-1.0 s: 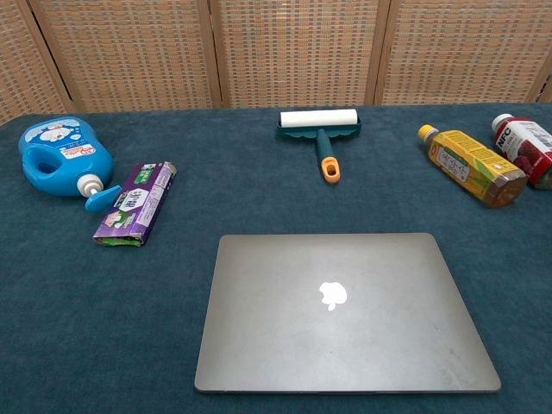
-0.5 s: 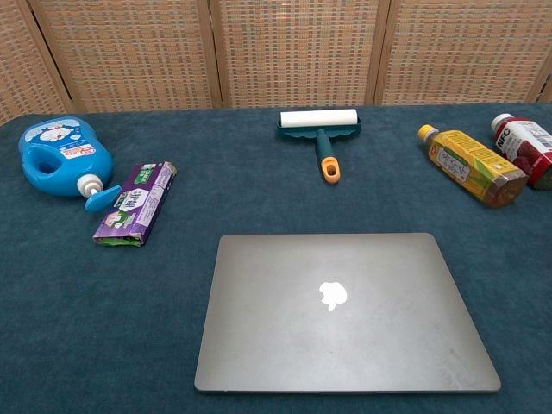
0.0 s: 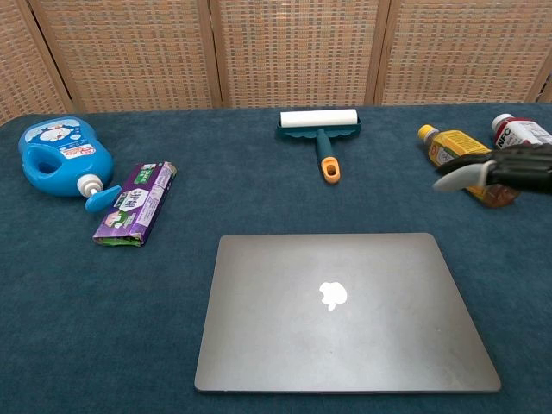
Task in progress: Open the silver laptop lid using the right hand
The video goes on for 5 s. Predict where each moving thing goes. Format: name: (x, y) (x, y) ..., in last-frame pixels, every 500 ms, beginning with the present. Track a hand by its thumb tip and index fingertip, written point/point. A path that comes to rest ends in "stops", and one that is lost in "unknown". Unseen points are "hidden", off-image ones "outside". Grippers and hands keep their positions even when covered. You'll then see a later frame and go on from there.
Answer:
silver laptop: (338, 310) (338, 310) (338, 310) (338, 310) (338, 309) (338, 306) (333, 290) (346, 243) (354, 233) (354, 228) (356, 222)
left robot hand: outside outside outside outside outside outside outside outside outside (0, 164)/(31, 122) (87, 194)/(167, 174)
right robot hand: (550, 310)/(435, 186) (420, 396)/(282, 285) (367, 409)/(243, 318) (340, 410)/(226, 324) (328, 407)/(219, 324) (318, 395)/(217, 309) (301, 356)/(213, 292) (325, 244)/(248, 185) (344, 205)/(284, 154) (347, 191)/(292, 142) (351, 183)/(301, 136)

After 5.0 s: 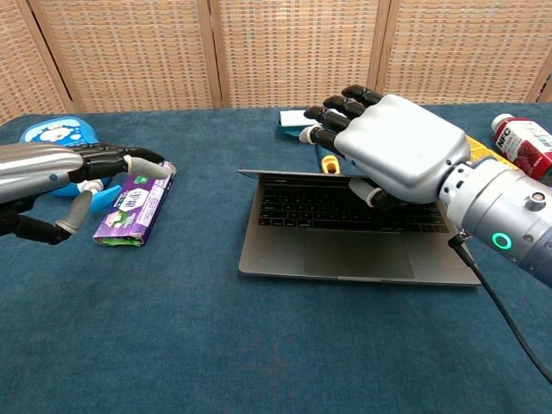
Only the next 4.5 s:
silver laptop: (356, 222) (356, 221) (354, 221) (354, 218) (357, 209) (359, 186) (362, 174) stops
left robot hand: (87, 194)/(167, 174) (154, 207)/(222, 217) (210, 233)/(261, 249) (226, 241)/(270, 259) (230, 245)/(273, 261) (232, 244)/(274, 260) (234, 244)/(275, 260) (231, 242)/(273, 257) (208, 216)/(259, 219) (184, 179)/(247, 164)
right robot hand: (351, 183)/(301, 136) (350, 181)/(301, 134) (343, 182)/(293, 133) (347, 177)/(298, 128) (364, 158)/(318, 110) (413, 114)/(372, 69) (454, 87)/(421, 46) (463, 70)/(434, 27) (496, 42)/(470, 9) (543, 13)/(522, 0)

